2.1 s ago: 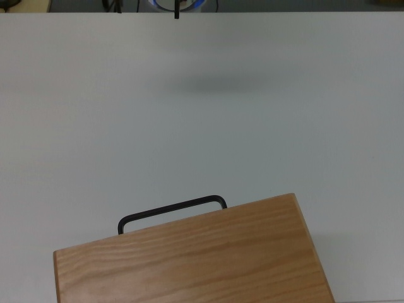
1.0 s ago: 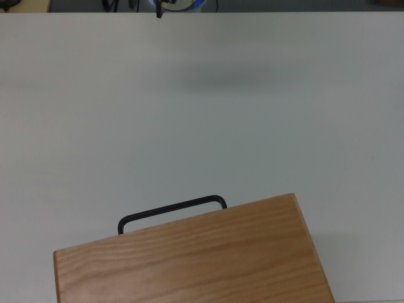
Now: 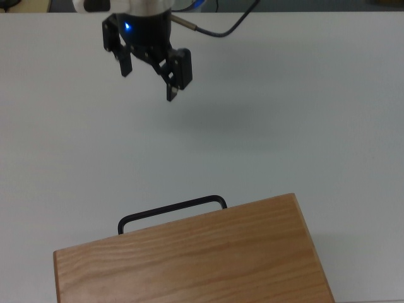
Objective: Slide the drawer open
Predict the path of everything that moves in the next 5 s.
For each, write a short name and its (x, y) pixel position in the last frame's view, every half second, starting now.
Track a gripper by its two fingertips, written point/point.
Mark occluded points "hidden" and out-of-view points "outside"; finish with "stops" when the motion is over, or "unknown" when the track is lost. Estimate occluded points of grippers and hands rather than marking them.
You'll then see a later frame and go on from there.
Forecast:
gripper: (125, 74)/(166, 96) (131, 73)/(172, 95) (143, 36)/(188, 57) outside outside (158, 36)/(174, 46) (156, 107)/(162, 123) (157, 160)/(162, 177) (169, 192)/(180, 209) (183, 205)/(191, 214) (185, 209)/(188, 212)

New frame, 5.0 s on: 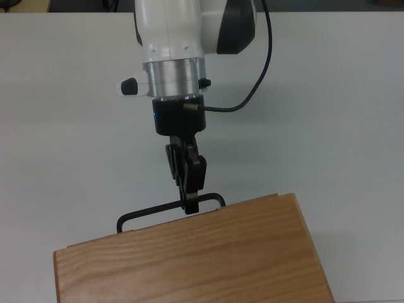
wooden drawer with black handle: (190, 299) (182, 267) (179, 251) (178, 248) (178, 248) (177, 244) (175, 232) (167, 202) (161, 174) stops
gripper: (185, 209)/(188, 212) (176, 182)/(179, 187) (168, 121)/(171, 127) (165, 110)/(171, 120) (154, 131)/(171, 155) (153, 143)/(166, 161) (156, 152)/(159, 158) (148, 115)/(152, 121) (140, 94)/(144, 101) (125, 80)/(136, 91) (110, 27)/(146, 49)

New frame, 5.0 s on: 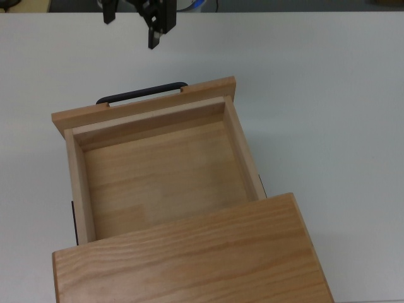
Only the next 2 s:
gripper: (109, 23)/(147, 46) outside/(159, 5) outside outside (127, 17)/(176, 17)

